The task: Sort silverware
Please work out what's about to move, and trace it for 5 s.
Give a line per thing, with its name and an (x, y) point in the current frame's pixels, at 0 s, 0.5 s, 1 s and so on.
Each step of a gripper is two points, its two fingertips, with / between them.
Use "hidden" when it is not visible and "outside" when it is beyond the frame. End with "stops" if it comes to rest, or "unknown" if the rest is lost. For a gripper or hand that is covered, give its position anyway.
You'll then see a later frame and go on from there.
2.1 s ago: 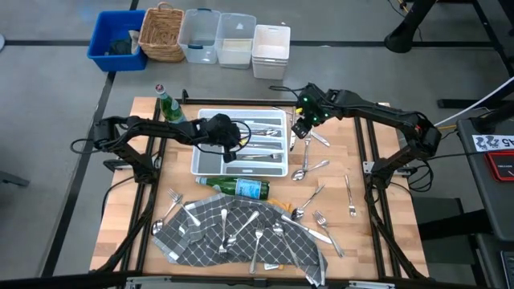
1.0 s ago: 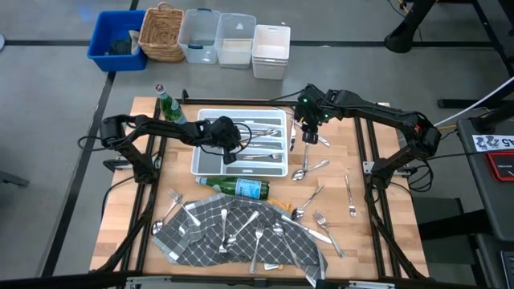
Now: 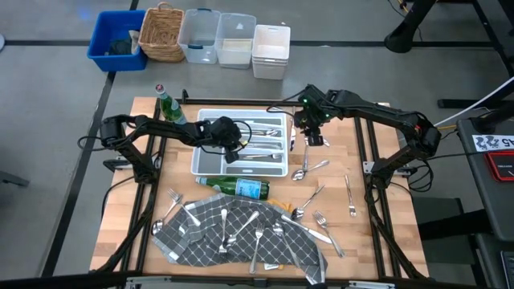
silver fork: (306, 154) (306, 154) (306, 154) (306, 154) (308, 153) (308, 152) (308, 147) (291, 140) (270, 148) (258, 153) (257, 154)
robot's left gripper: (239, 140)/(240, 144) (244, 130)/(246, 135) (244, 127)/(246, 132) (244, 127)/(246, 132) (244, 128)/(246, 132) (244, 128)/(246, 132) (243, 126)/(245, 130) (226, 128)/(228, 131) (206, 143)/(208, 146) (196, 165)/(198, 167) (175, 190)/(178, 193)
robot's right gripper: (301, 133)/(300, 125) (310, 144)/(307, 137) (313, 146)/(308, 141) (310, 147)/(305, 142) (311, 149)/(307, 146) (311, 148)/(310, 147) (316, 145)/(316, 144) (297, 142)/(297, 141) (269, 150)/(268, 150) (262, 155)/(262, 155) (262, 155)/(262, 153)

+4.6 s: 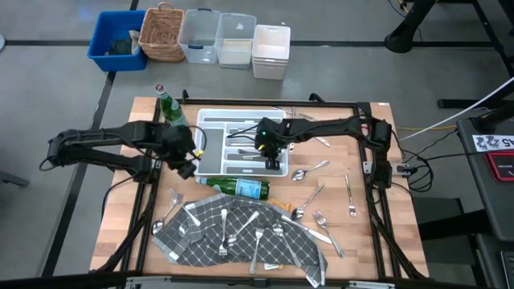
robot's left gripper: (191, 173)/(194, 176) (171, 194)/(175, 196) (163, 207)/(167, 209) (166, 209)/(170, 212) (169, 211)/(173, 213) (168, 210)/(173, 212) (175, 213)/(180, 215) (171, 212)/(176, 214) (174, 209)/(179, 210) (176, 207)/(176, 207) (174, 206)/(174, 206)

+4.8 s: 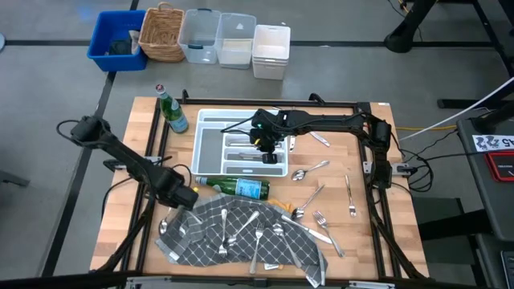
silver spoon: (169, 214) hidden hidden (210, 119) (225, 111) (228, 111) (228, 111) (228, 112) (234, 112) (243, 114) (252, 121)
robot's left gripper: (173, 206)/(173, 206) (182, 199)/(182, 199) (210, 155)/(210, 155) (227, 125)/(227, 125) (230, 113)/(230, 113) (230, 110)/(230, 109) (231, 108)/(231, 108) (231, 109)/(232, 109) (233, 114)/(236, 114) (229, 127)/(234, 129) (219, 140)/(223, 143)
robot's right gripper: (257, 149)/(257, 146) (258, 149)/(258, 146) (248, 137)/(249, 133) (242, 130)/(243, 127) (239, 116)/(240, 112) (236, 119)/(237, 116) (236, 115)/(237, 112) (236, 116)/(236, 115) (240, 116)/(240, 116) (259, 114)/(259, 113) (259, 125)/(259, 125)

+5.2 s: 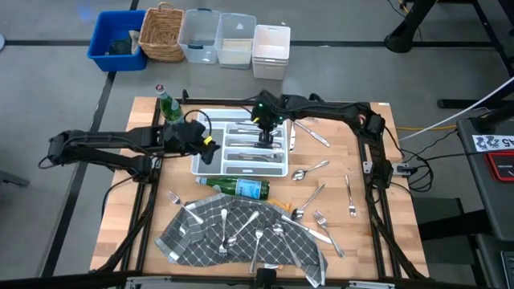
silver fork: (185, 207) (185, 207) (185, 207) (185, 207) (185, 207) (185, 207) (186, 207) (188, 205) (193, 196) (201, 185) (209, 172)
robot's left gripper: (216, 143)/(220, 146) (214, 154)/(217, 159) (199, 174)/(201, 179) (188, 181)/(188, 187) (181, 191)/(179, 197) (183, 200)/(182, 206) (182, 200)/(181, 206) (182, 204)/(182, 204) (183, 204)/(183, 204) (186, 204)/(187, 204) (210, 179)/(210, 179)
robot's right gripper: (258, 127)/(258, 127) (259, 131)/(259, 130) (256, 130)/(256, 129) (256, 130)/(257, 126) (242, 135)/(243, 130) (233, 135)/(234, 130) (233, 135)/(234, 130) (233, 135)/(235, 130) (235, 136)/(236, 131) (242, 139)/(243, 134) (251, 135)/(252, 130)

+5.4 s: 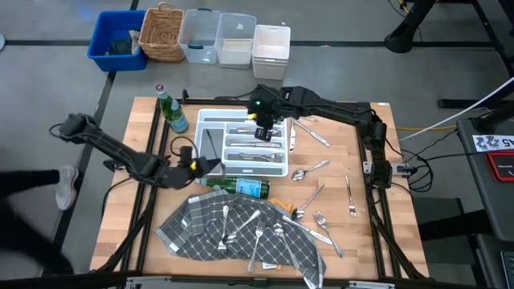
silver fork: (216, 154) (226, 138) (226, 126) (226, 122) (226, 121) (226, 121) (226, 120) (228, 121) (237, 127) (245, 136) (249, 144)
robot's left gripper: (220, 160)/(220, 160) (232, 140)/(232, 140) (232, 129)/(232, 128) (233, 125)/(233, 125) (233, 124)/(233, 124) (234, 125)/(234, 125) (235, 124)/(235, 124) (236, 123)/(236, 122) (238, 126)/(238, 126) (247, 146)/(250, 147) (242, 157)/(243, 160)
robot's right gripper: (258, 121)/(260, 115) (258, 132)/(260, 127) (247, 132)/(248, 127) (244, 133)/(245, 128) (242, 134)/(244, 128) (244, 128)/(246, 123) (241, 124)/(243, 119) (242, 123)/(242, 123) (245, 126)/(245, 126) (265, 133)/(265, 133) (269, 149)/(269, 149)

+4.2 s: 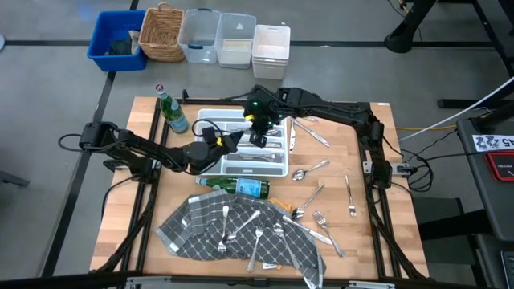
silver fork: (243, 132) (246, 139) (250, 147) (253, 153) (252, 153) stops
robot's left gripper: (241, 132)/(243, 132) (249, 154)/(251, 156) (235, 157)/(237, 160) (225, 172)/(225, 176) (224, 170)/(224, 175) (237, 178)/(236, 184) (237, 207)/(234, 213) (225, 220)/(220, 225) (226, 226)/(221, 230) stops
robot's right gripper: (252, 129)/(252, 129) (265, 134)/(265, 134) (269, 153)/(269, 153) (269, 154)/(270, 153) (269, 156)/(271, 152) (280, 159)/(282, 155) (261, 150)/(264, 147) (249, 170)/(250, 166) (255, 210)/(256, 205) (260, 228)/(262, 222) (260, 229)/(262, 223)

